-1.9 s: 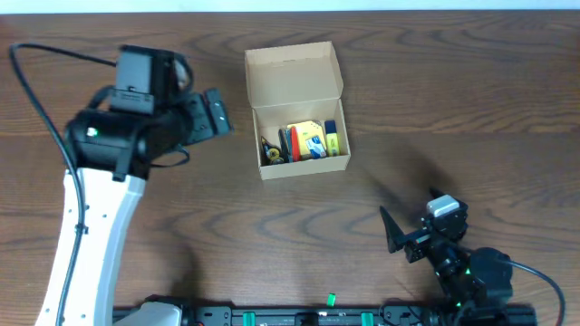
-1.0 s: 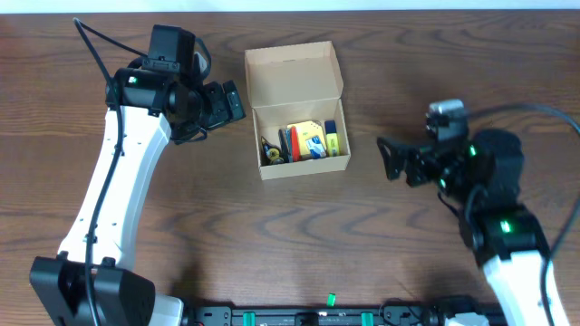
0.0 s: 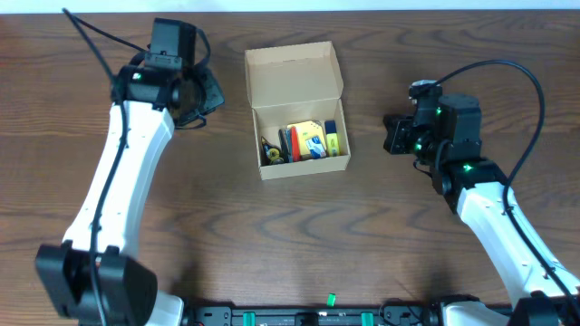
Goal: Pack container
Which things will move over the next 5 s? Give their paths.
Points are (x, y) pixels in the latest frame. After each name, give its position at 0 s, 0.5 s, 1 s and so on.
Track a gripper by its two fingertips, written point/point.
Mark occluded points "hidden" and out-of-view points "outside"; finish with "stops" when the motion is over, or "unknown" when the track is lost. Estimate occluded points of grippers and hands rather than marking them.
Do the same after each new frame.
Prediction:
robot's left gripper: (207, 100)/(207, 100) (206, 105)/(207, 105) (214, 91)/(215, 90) (230, 91)/(230, 91) (245, 84)/(245, 84) (251, 85)/(251, 85) (255, 85)/(255, 85) (257, 84)/(257, 83) (258, 77)/(258, 77) (260, 76)/(261, 75) (262, 71)/(262, 70)
robot's right gripper: (386, 117)/(386, 117) (396, 95)/(396, 95) (384, 83)/(384, 83) (377, 75)/(377, 75) (360, 76)/(360, 76) (342, 77)/(342, 77) (334, 72)/(334, 72) (331, 64)/(331, 64) (327, 63)/(327, 63) (323, 66)/(323, 66) (323, 56)/(323, 56)

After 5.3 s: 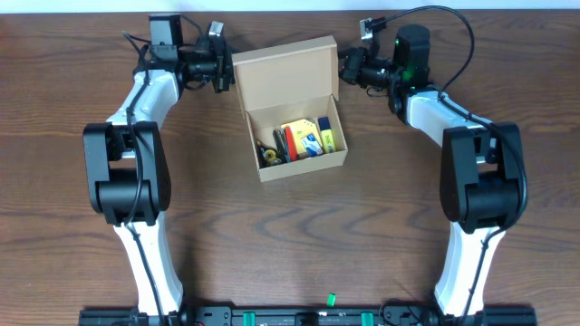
cardboard box with hinged lid: (291, 108) (290, 113) (293, 123) (295, 132) (296, 138) stops
robot's left gripper: (261, 61)/(261, 60) (263, 58)/(263, 58) (262, 36)/(262, 36) (268, 33)/(268, 33) (280, 34)/(280, 33) (280, 34)/(280, 33) (280, 30)/(280, 30) (280, 30)/(280, 29) (280, 31)/(280, 29) (280, 42)/(279, 18) (280, 40)/(279, 18)
robot's right gripper: (321, 58)/(321, 58) (322, 50)/(322, 50) (318, 58)/(318, 58) (328, 76)/(328, 76) (311, 110)/(311, 110) (318, 137)/(318, 137) (317, 149)/(317, 149) (316, 150)/(316, 150) (302, 131)/(337, 115) (393, 127)/(440, 111) (411, 183)/(456, 172)

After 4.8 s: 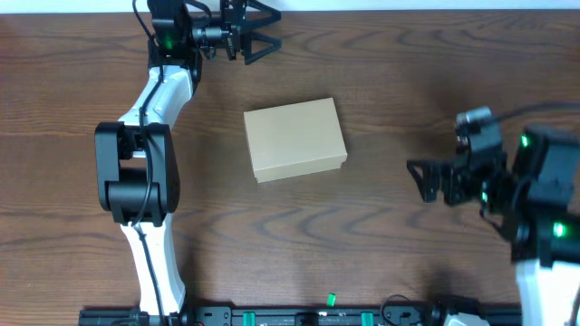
robot's left gripper: (280, 41)/(279, 18) (280, 40)/(279, 18) (280, 40)/(279, 18) (264, 20)/(261, 14) (232, 2)/outside (201, 25)/outside (138, 58)/(186, 41) (108, 115)/(163, 102) (136, 202)/(185, 197) (148, 221)/(194, 218) (152, 224)/(197, 225)
robot's right gripper: (409, 165)/(454, 151) (414, 193)/(460, 188) (420, 192)/(467, 190) stops

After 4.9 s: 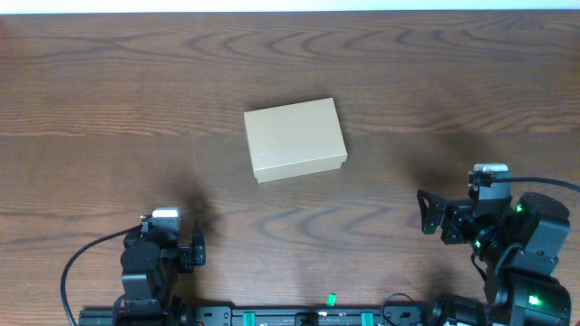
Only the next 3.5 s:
robot's right gripper: (420, 192)/(467, 190) (420, 192)/(467, 190) (420, 192)/(467, 190) (419, 200)/(468, 197) (406, 219)/(451, 215) (409, 218)/(455, 215) (395, 223)/(439, 214) (395, 224)/(439, 214)

